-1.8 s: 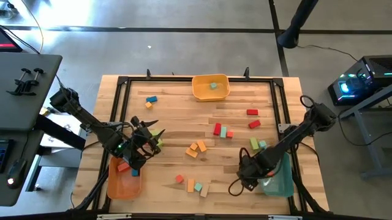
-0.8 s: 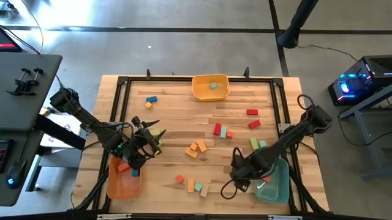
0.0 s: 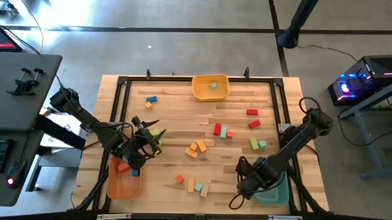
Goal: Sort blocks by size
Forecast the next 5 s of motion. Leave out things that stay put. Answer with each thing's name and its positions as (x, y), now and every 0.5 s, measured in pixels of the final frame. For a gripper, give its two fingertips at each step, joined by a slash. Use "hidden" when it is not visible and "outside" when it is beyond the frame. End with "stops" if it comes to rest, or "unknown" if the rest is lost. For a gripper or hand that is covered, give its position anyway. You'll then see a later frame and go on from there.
small teal cube: (262, 144) hidden hidden hidden hidden hidden (223, 108) hidden hidden hidden (219, 90)
robot's left gripper: (160, 121)/(166, 128) (161, 121)/(166, 129) (161, 121)/(166, 129) (161, 121)/(166, 128) (162, 121)/(167, 129) (162, 121)/(167, 129) (162, 120)/(167, 127) (162, 117)/(168, 124) (164, 119)/(169, 126) (162, 117)/(167, 124) (148, 117)/(154, 122)
robot's right gripper: (246, 184)/(252, 175) (239, 161)/(244, 152) (256, 145)/(262, 138) (259, 147)/(267, 142) (261, 146)/(266, 143) (257, 140)/(261, 137) (221, 109)/(225, 106) (214, 90)/(218, 87) (212, 89)/(217, 85) (199, 101)/(201, 94) (188, 122)/(190, 115)

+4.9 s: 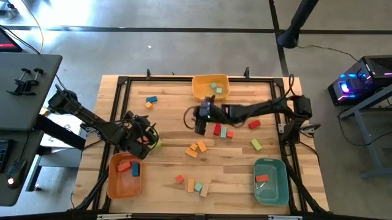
long lime green block: (157, 144) hidden hidden (157, 144) (152, 150) (138, 166) (127, 178) hidden (123, 181) stops
robot's left gripper: (149, 116)/(155, 122) (153, 124)/(158, 129) (161, 142)/(163, 150) (156, 139)/(159, 146) (160, 144)/(161, 148) (162, 163)/(162, 166) (125, 181)/(127, 183) (122, 179)/(127, 185) (151, 144)/(155, 152) (141, 128)/(147, 133) (143, 138)/(151, 145)
robot's right gripper: (191, 119)/(194, 112) (187, 125)/(189, 117) (189, 127)/(190, 118) (189, 130)/(190, 121) (191, 133)/(192, 125) (191, 136)/(192, 127) (188, 134)/(188, 125) (188, 132)/(188, 123) (190, 134)/(190, 125) (201, 125)/(204, 116) (200, 129)/(202, 120)

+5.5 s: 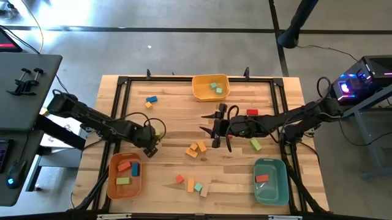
small teal cube: (219, 90) (219, 90) (219, 90) (219, 90) (219, 90) (214, 92) (207, 93) stops
small teal cube: (213, 86) (213, 86) (213, 86) (213, 86) (213, 86) (210, 87) (206, 88) (205, 88) (205, 88) (205, 87) (204, 85)
yellow plastic bin: (211, 87) (211, 87) (211, 87) (211, 87) (211, 87) (207, 88) (202, 88) (202, 89) stops
small red-orange cube: hidden hidden (183, 130) (183, 101) (196, 86) hidden hidden hidden (192, 86) hidden (189, 85)
robot's left gripper: (146, 142)/(151, 148) (158, 143)/(160, 146) (185, 130)/(185, 133) (183, 99)/(184, 102) (194, 84)/(195, 87) (195, 85)/(196, 88) (188, 80)/(188, 84) (193, 82)/(194, 87) (202, 83)/(202, 87) (190, 88)/(190, 92) (182, 90)/(184, 94)
robot's right gripper: (200, 127)/(202, 118) (200, 132)/(201, 123) (204, 141)/(203, 132) (205, 115)/(207, 107) (212, 102)/(216, 96) (215, 103)/(219, 97) (215, 104)/(219, 97) (214, 108)/(218, 102) (212, 113)/(214, 107) (210, 105)/(212, 103) (212, 99)/(213, 98)

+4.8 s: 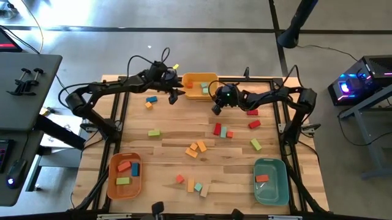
long teal block: (224, 132) (224, 132) (224, 132) (224, 132) (224, 132) (224, 132) (224, 132) (224, 132) (223, 133) (221, 137) (223, 154)
robot's left gripper: (184, 88)/(185, 92) (182, 89)/(183, 94) (179, 92)/(180, 97) (156, 99)/(160, 103) (163, 114)/(166, 119) (170, 116)/(171, 121) (170, 116)/(172, 122) (172, 121)/(173, 126) stops
robot's right gripper: (212, 99)/(213, 98) (212, 100)/(213, 98) (216, 102)/(217, 100) (214, 101)/(215, 99) (211, 112)/(211, 110) (228, 132)/(230, 128) (221, 140)/(222, 129) (225, 140)/(227, 130) (220, 134)/(225, 125) (218, 146)/(220, 136) (225, 164)/(222, 153)

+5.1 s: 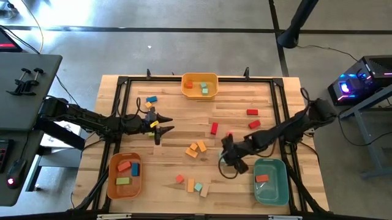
long teal block: (223, 157) hidden hidden hidden hidden hidden (224, 155) (237, 160) hidden hidden hidden
robot's right gripper: (227, 165)/(221, 155) (225, 163)/(218, 154) (221, 158)/(219, 154) (219, 147)/(219, 142) (217, 157)/(218, 151) (223, 157)/(224, 149) (223, 156)/(224, 152) (238, 163)/(240, 159) (265, 180)/(267, 176) (264, 170)/(266, 164) (265, 169)/(269, 161)

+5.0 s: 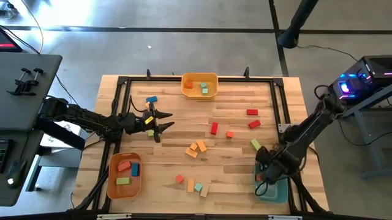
robot's left gripper: (173, 116)/(174, 122) (174, 114)/(176, 120) (175, 111)/(177, 117) (179, 120)/(180, 127) (188, 124)/(189, 131) (183, 146)/(180, 152) (175, 149)/(175, 154) (184, 159)/(183, 164) (179, 172)/(179, 179) (177, 174)/(178, 186) (184, 172)/(184, 184)
robot's right gripper: (265, 169)/(269, 161) (248, 152)/(252, 145) (225, 147)/(225, 138) (228, 146)/(229, 138) (218, 143)/(218, 135) (215, 143)/(215, 134) (207, 141)/(209, 133) (205, 143)/(206, 135) stops

